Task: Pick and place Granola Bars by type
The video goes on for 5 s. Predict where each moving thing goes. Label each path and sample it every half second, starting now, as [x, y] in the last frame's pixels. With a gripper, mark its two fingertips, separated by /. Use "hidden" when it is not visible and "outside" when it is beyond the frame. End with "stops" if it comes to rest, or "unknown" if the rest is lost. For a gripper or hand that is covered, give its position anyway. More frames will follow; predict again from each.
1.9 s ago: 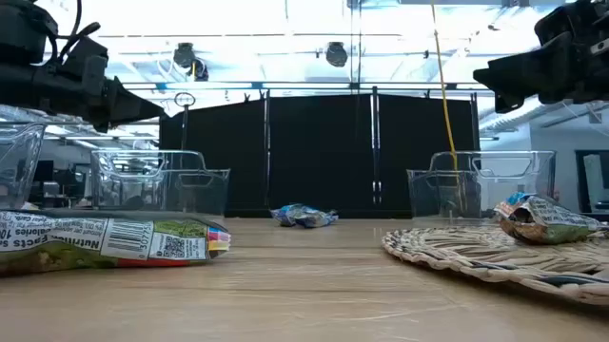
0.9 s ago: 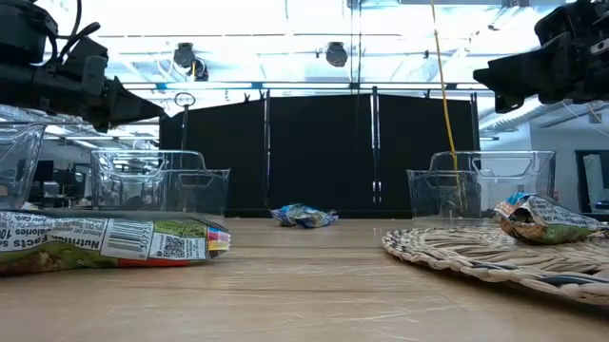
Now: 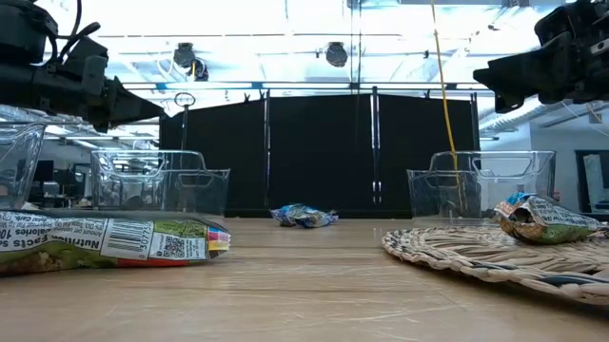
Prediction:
robot's left gripper: [163, 111]/[163, 110] [163, 111]/[163, 110] [163, 111]/[163, 110] [163, 111]/[163, 110] [163, 111]/[163, 110] [163, 111]/[163, 109] [163, 108]/[164, 107] [180, 97]/[181, 94] [279, 125]/[286, 129] [303, 181]/[312, 188] [322, 174]/[322, 185]
robot's right gripper: [487, 97]/[477, 102] [487, 97]/[477, 102] [487, 97]/[477, 102] [487, 97]/[477, 102] [487, 97]/[477, 102] [487, 93]/[477, 97] [487, 76]/[477, 83] [488, 67]/[478, 74] [474, 79]/[469, 82] [472, 92]/[467, 98] [472, 94]/[467, 99]

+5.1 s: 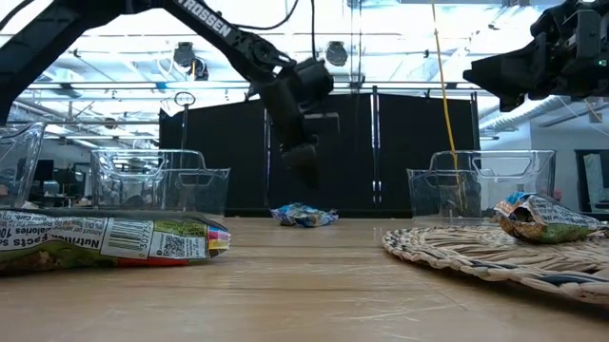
blue and orange granola bar: [303, 213] [300, 213] [298, 213] [326, 157] [282, 118] [212, 49] [186, 84] [176, 101] [174, 146] [175, 185] [181, 207]
robot's left gripper: [319, 182]/[318, 191] [306, 211]/[306, 222] [298, 210]/[298, 213] [328, 148]/[328, 148] [279, 107]/[279, 107] [201, 35]/[201, 35] [177, 76]/[177, 76] [179, 90]/[179, 90] [186, 147]/[186, 147] [178, 166]/[181, 166] [209, 150]/[213, 150]

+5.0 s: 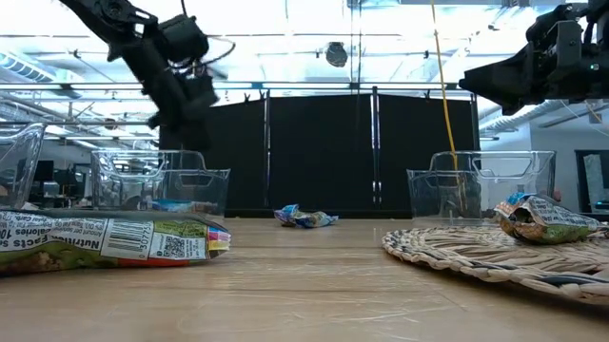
light blue and white granola bar: [304, 216] [304, 216] [304, 216] [289, 216] [277, 215] [274, 215] [274, 215] [275, 213] [283, 162] [250, 104] [203, 82]
robot's left gripper: [209, 150]/[213, 150] [293, 120]/[295, 117] [327, 182]/[327, 182] [302, 214]/[302, 214] [280, 202]/[281, 202] [269, 195]/[276, 202] [267, 210]/[275, 216] [269, 215]/[270, 216] [276, 166]/[276, 166] [246, 109]/[246, 109] [200, 82]/[200, 82]

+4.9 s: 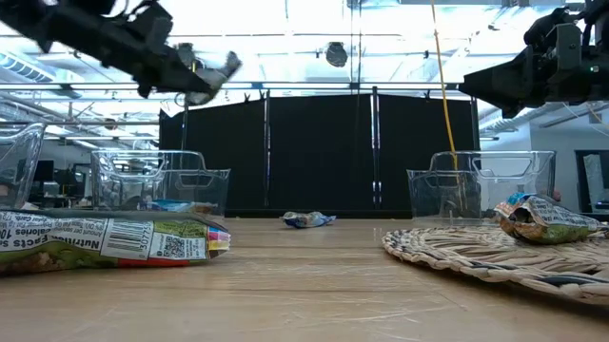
light blue and white granola bar: [211, 81] [177, 96] [166, 132] [145, 146] [145, 166] [146, 167] [149, 184] [152, 200] stops
robot's left gripper: [210, 87]/[210, 87] [170, 105]/[170, 105] [168, 141]/[168, 141] [147, 149]/[148, 149] [148, 166]/[150, 166] [150, 165]/[152, 166] [151, 165]/[153, 165] [149, 164]/[155, 165] [167, 157]/[177, 158] [283, 96]/[285, 88] [330, 169]/[333, 167]

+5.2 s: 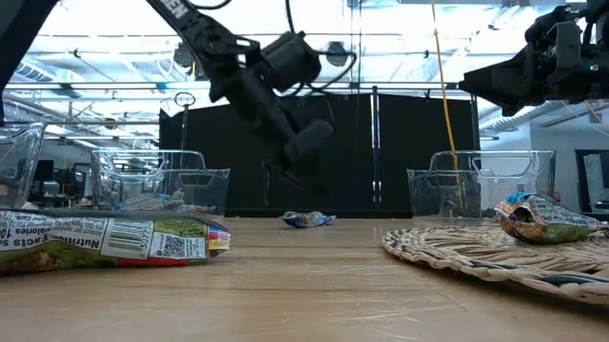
light blue and white granola bar: [152, 203] [151, 203] [136, 204] stops
dark blue granola bar: [308, 219] [281, 218] [240, 218] [240, 218] [239, 217] [239, 217] [276, 157] [278, 119] [217, 104] [195, 112] [183, 125]
clear plastic bin: [159, 188] [158, 188] [147, 188] stops
robot's left gripper: [327, 197]/[328, 197] [285, 228]/[286, 228] [254, 201]/[255, 201] [248, 206]/[253, 210] [244, 217]/[250, 224] [249, 220]/[249, 221] [286, 154]/[286, 154] [286, 112]/[286, 112] [231, 91]/[231, 91] [183, 120]/[183, 120] [185, 126]/[187, 126]

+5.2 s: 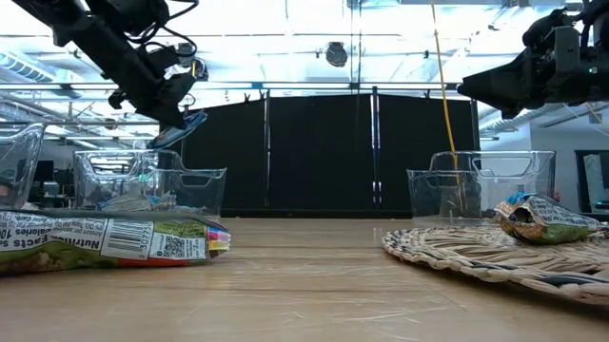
dark blue granola bar: [178, 130] [178, 130] [178, 130] [178, 130] [178, 130] [178, 148] [177, 178] [176, 207] stops
robot's left gripper: [186, 126]/[186, 126] [185, 126]/[187, 126] [186, 126]/[186, 126] [185, 127]/[186, 127] [185, 127]/[186, 127] [184, 126]/[187, 126] [187, 127]/[188, 127] [222, 68]/[222, 68] [159, 143]/[159, 143] [122, 212]/[130, 213] [123, 224]/[136, 228]

